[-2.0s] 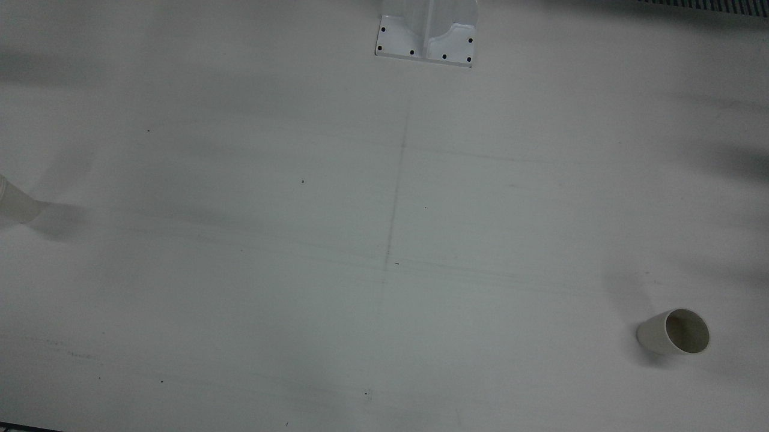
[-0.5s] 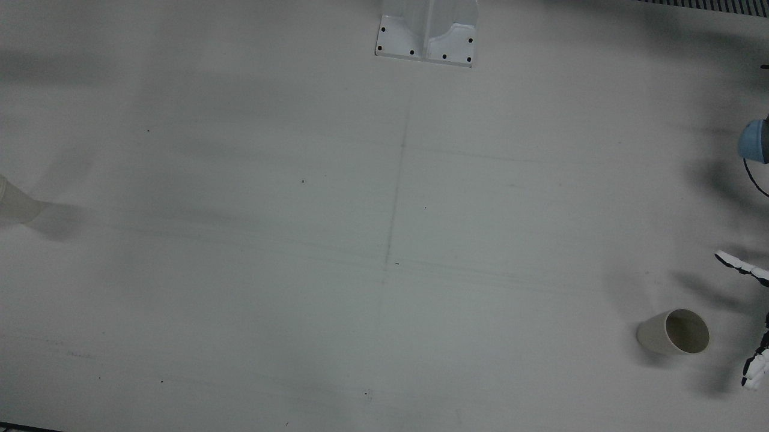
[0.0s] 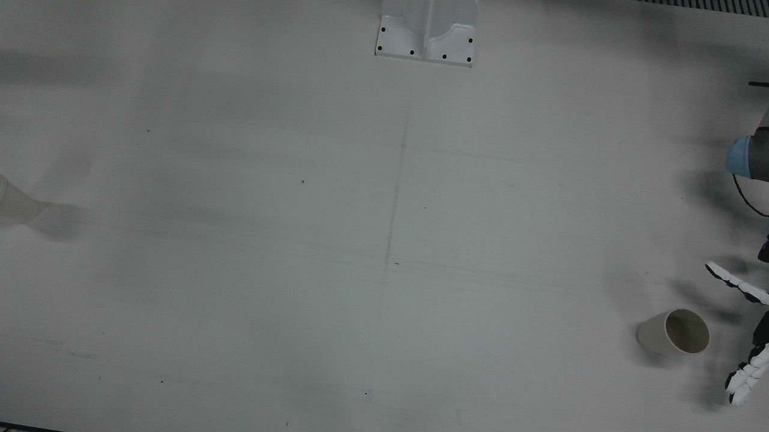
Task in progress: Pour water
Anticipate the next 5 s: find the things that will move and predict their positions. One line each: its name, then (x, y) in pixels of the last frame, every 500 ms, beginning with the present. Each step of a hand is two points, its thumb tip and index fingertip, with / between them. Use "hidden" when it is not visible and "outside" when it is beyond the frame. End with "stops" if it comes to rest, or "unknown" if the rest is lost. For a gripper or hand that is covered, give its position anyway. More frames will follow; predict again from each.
white paper cup: (673, 332) (673, 332) (672, 332) (671, 331) (673, 328) (681, 327) (689, 325) (687, 314) (683, 301) (684, 296) (685, 293)
right robot hand: (706, 264)/(729, 400) (696, 271)/(721, 408) (677, 273)/(699, 407) (651, 271)/(667, 399) (650, 276)/(647, 348) (650, 288)/(654, 342) (649, 301)/(663, 340) (644, 301)/(655, 329) (639, 297)/(645, 316) (638, 293)/(646, 312) (637, 289)/(647, 308)

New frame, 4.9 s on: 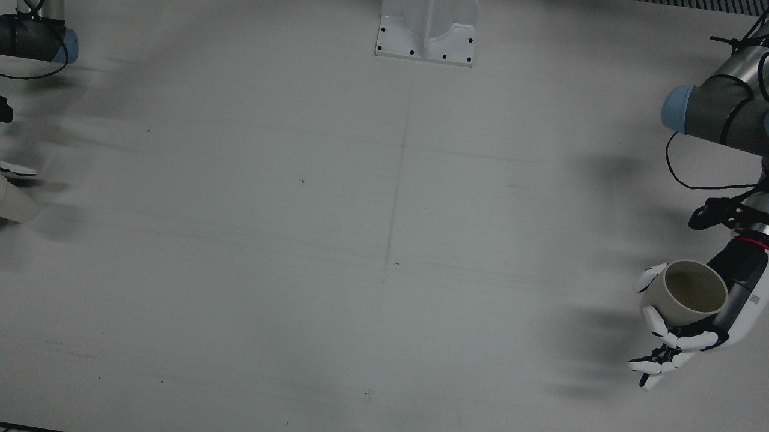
white paper cup: (685, 293) (686, 293) (688, 294) (677, 292) (645, 287) (566, 265) (431, 222) (355, 199) (295, 179) (294, 184) (378, 224)
white paper cup: (10, 200) (6, 199) (3, 197) (1, 196) hidden hidden hidden hidden hidden (223, 115) hidden
left robot hand: (36, 173)/(0, 234) (30, 180)/(0, 228) (24, 187)/(0, 222) (20, 192)/(0, 218) outside outside outside outside outside (228, 100)/(225, 143) outside
right robot hand: (637, 289)/(646, 308) (638, 289)/(648, 308) (640, 289)/(649, 308) (629, 287)/(638, 307) (597, 282)/(606, 302) (535, 255)/(530, 278) (437, 202)/(404, 233) (371, 175)/(330, 211) (312, 156)/(269, 196) (304, 162)/(265, 202) (371, 205)/(346, 239)

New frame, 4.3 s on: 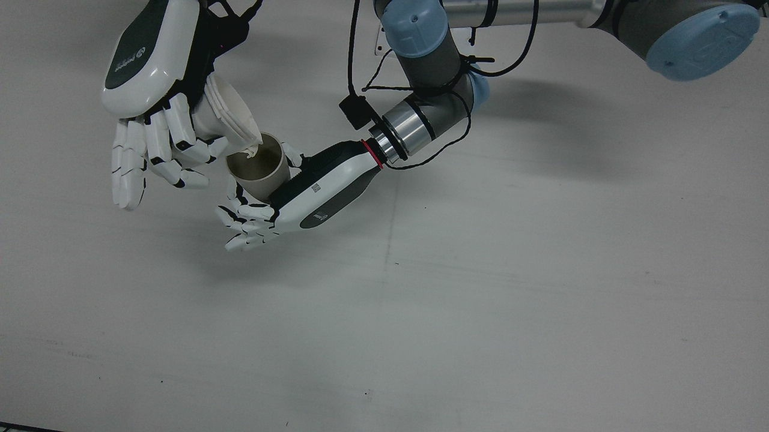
white paper cup: (260, 168) (344, 208) (429, 248) (514, 287) (558, 299) (598, 308) (638, 316) (660, 322) (678, 327) (699, 336) (719, 342)
white paper cup: (223, 115) hidden hidden hidden hidden hidden hidden hidden hidden hidden (1, 220)
right robot hand: (278, 144)/(233, 187) (344, 188)/(314, 224) (411, 231)/(394, 261) (478, 275)/(475, 297) (519, 288)/(519, 310) (556, 296)/(559, 319) (593, 305)/(600, 328) (615, 311)/(622, 333) (633, 316)/(641, 338) (655, 326)/(663, 348) (675, 332)/(684, 354)

